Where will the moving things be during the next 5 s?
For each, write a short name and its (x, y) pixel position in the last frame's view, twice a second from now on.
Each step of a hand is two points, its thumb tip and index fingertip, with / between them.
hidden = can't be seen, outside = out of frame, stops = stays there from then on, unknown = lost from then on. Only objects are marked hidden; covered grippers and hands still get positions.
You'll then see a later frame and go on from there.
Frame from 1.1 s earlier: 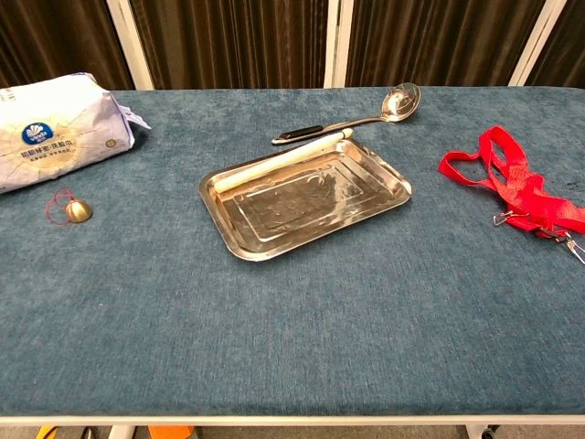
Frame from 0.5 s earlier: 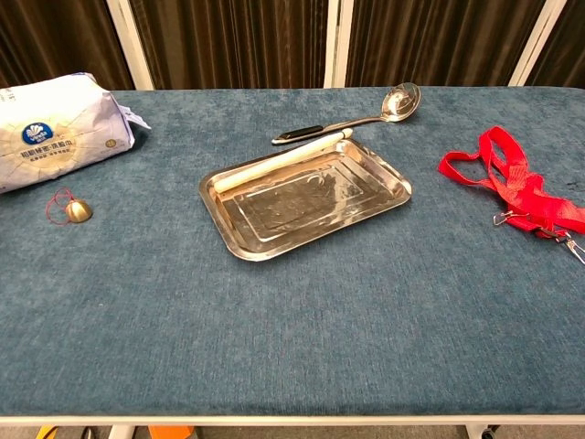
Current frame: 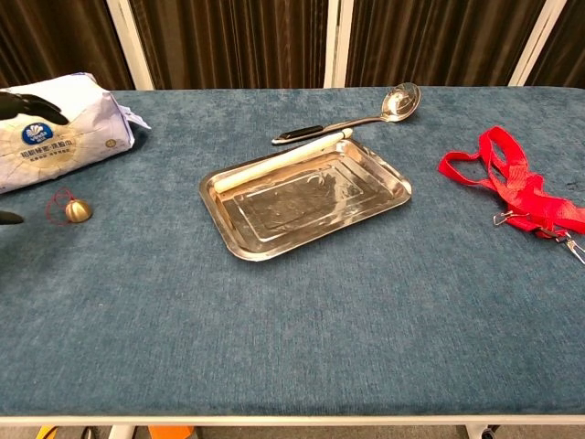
small brass bell with red string: (77, 210) (77, 210) (77, 210) (77, 210) (77, 210) (78, 210) (78, 209) (79, 195) (70, 183) (58, 198) (60, 207)
five-fingered robot hand: (21, 219)/(66, 122) (58, 219)/(94, 153) (69, 219)/(90, 179) (71, 215)/(83, 191) (73, 210)/(79, 196) (72, 207)/(75, 197) (72, 204)/(71, 196) (71, 191)/(69, 183) (60, 179)/(58, 170) (48, 192)/(48, 183) (52, 201)/(52, 192)

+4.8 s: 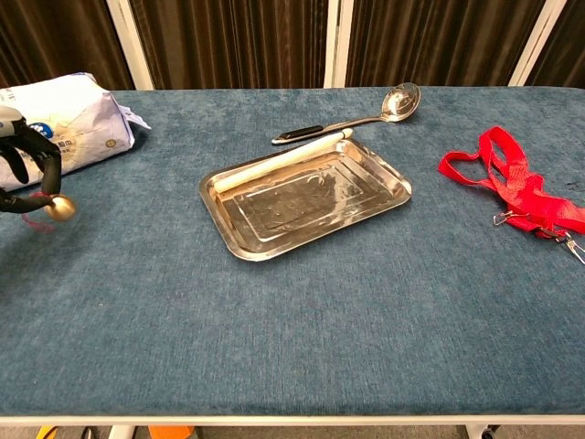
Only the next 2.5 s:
small brass bell with red string: (58, 208) (62, 207) (73, 213) (80, 218) (81, 221) (83, 224)
five-fingered robot hand: (50, 200)/(50, 192) (54, 201)/(54, 193) (66, 207)/(65, 199) outside outside outside

